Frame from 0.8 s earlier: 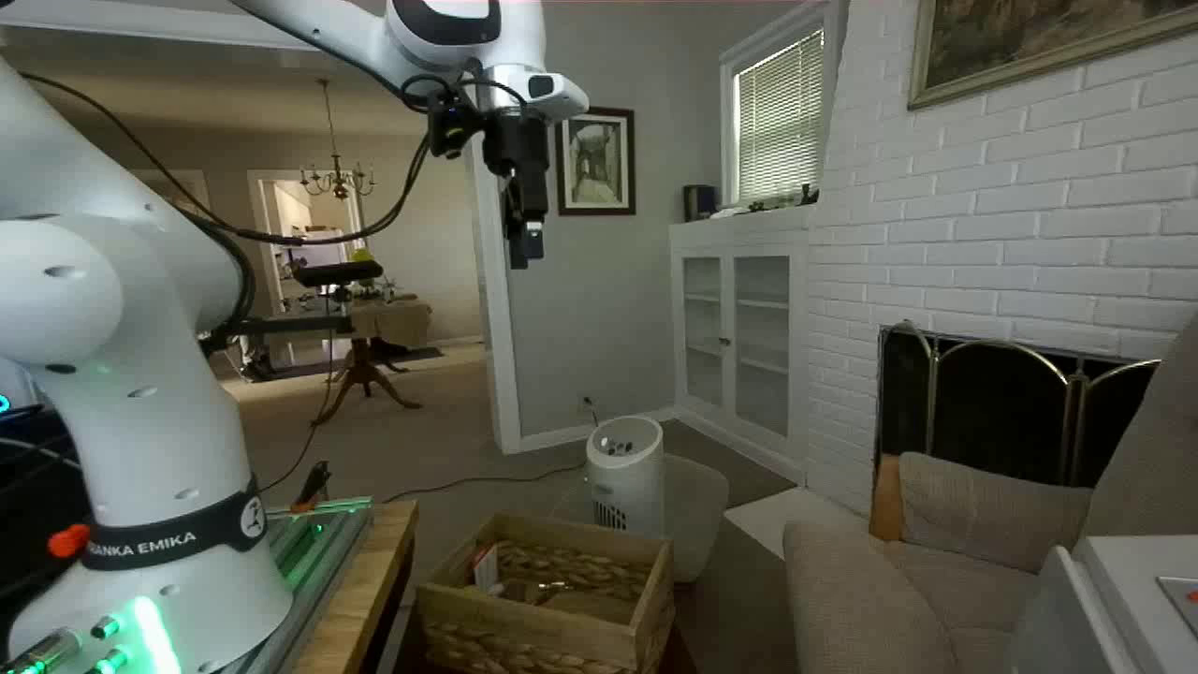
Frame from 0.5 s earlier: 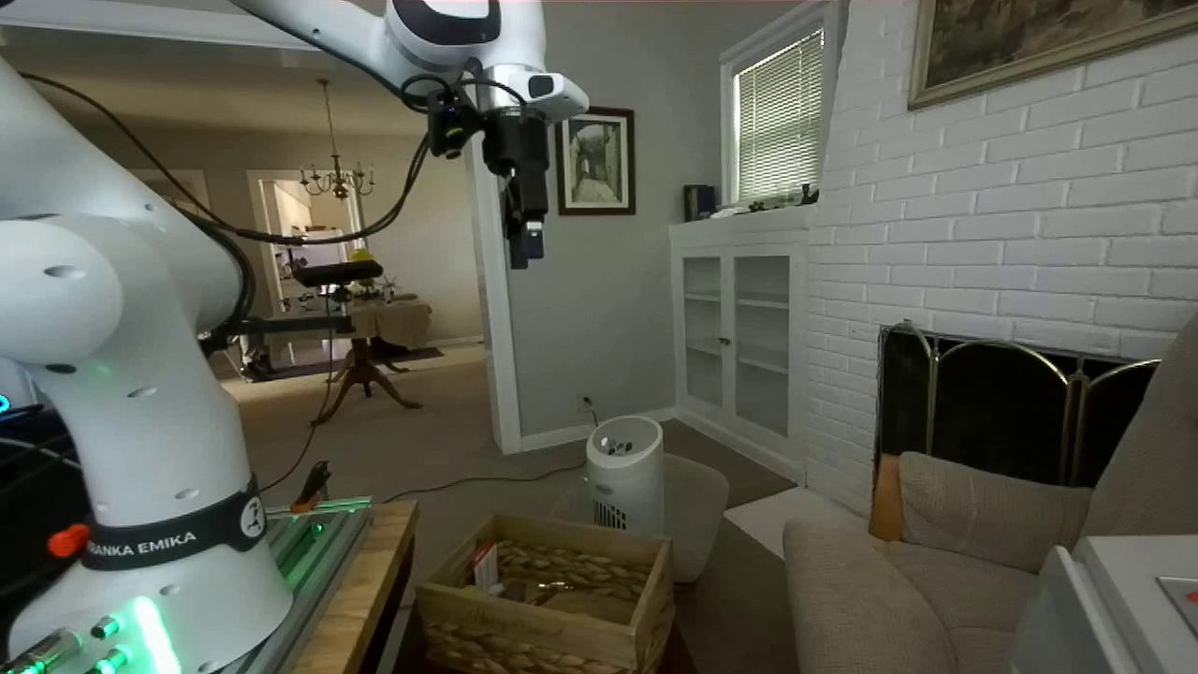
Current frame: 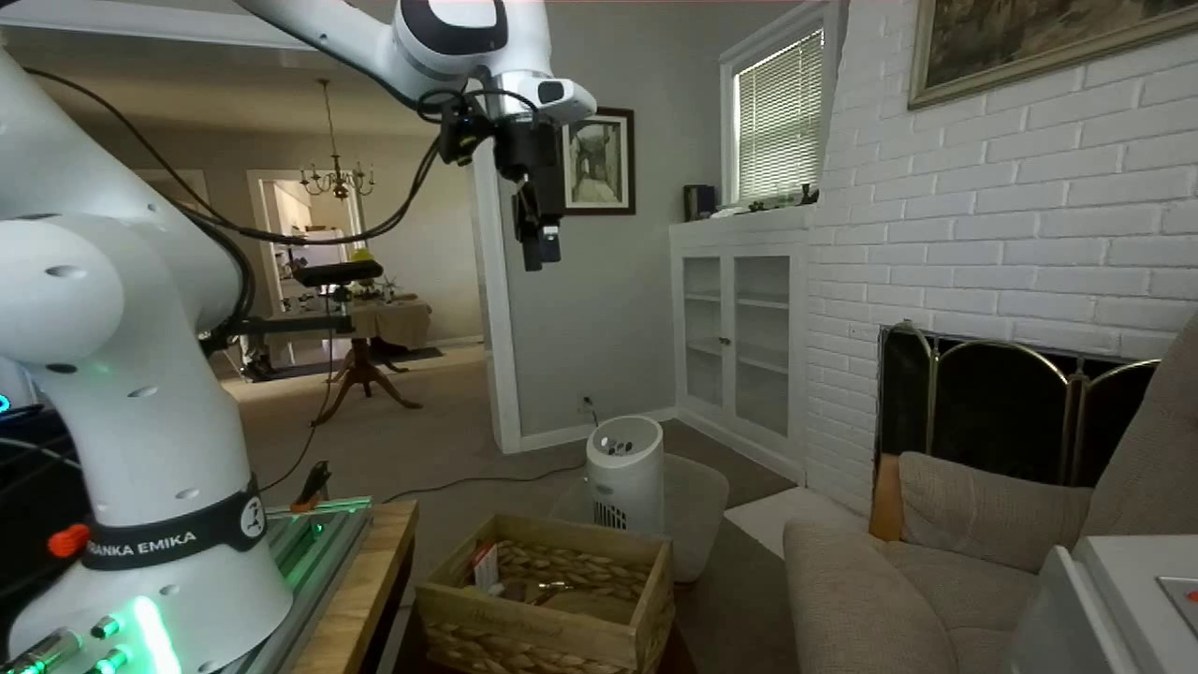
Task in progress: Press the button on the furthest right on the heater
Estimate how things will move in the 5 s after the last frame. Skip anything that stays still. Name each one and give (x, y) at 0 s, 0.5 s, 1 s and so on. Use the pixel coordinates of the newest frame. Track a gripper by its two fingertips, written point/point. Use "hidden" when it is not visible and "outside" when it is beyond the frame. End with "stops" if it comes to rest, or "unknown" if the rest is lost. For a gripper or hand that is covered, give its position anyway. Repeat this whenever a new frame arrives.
gripper: (552, 261)/(537, 270) (613, 274)/(586, 281) (640, 293)/(605, 295) (638, 330)/(598, 328) (638, 347)/(598, 344) (640, 357)/(601, 353) (636, 388)/(617, 385) (628, 404)/(628, 404) (627, 421)/(627, 421) (631, 437)/(631, 437) (633, 442)/(633, 442)

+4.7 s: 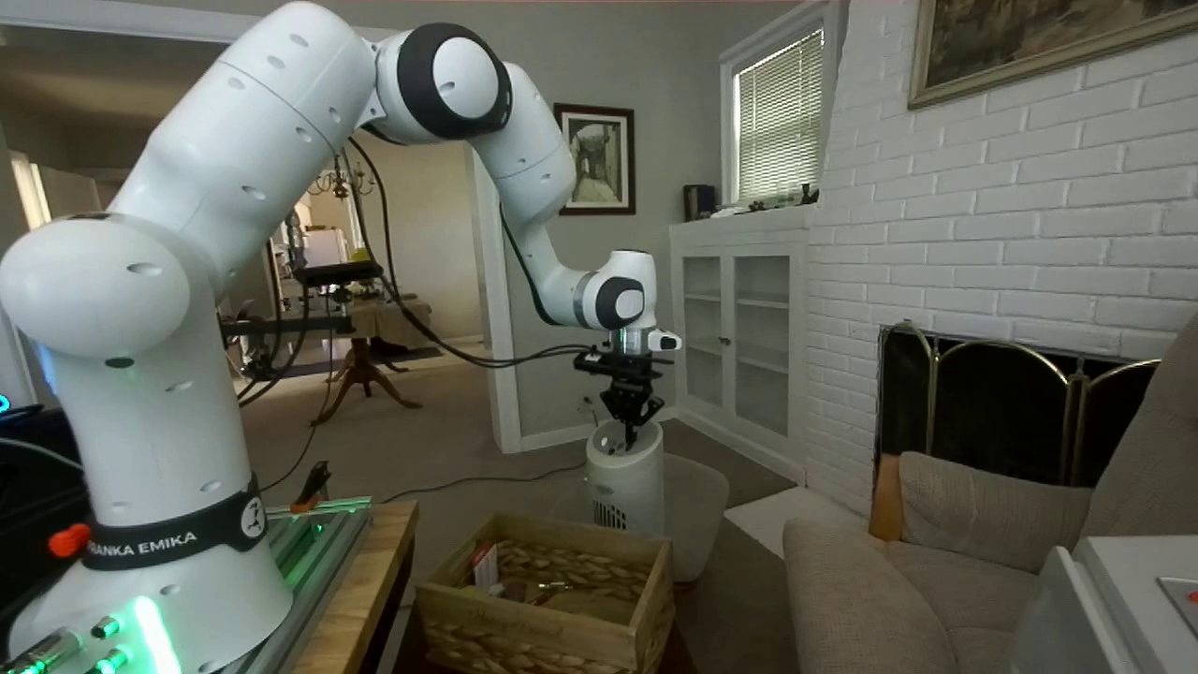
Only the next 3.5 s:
gripper: (632, 441)/(632, 441) (634, 442)/(633, 442) (629, 442)/(628, 442) (626, 440)/(626, 440) (630, 428)/(616, 425) (624, 393)/(590, 389) (599, 373)/(563, 368) (592, 369)/(557, 364)

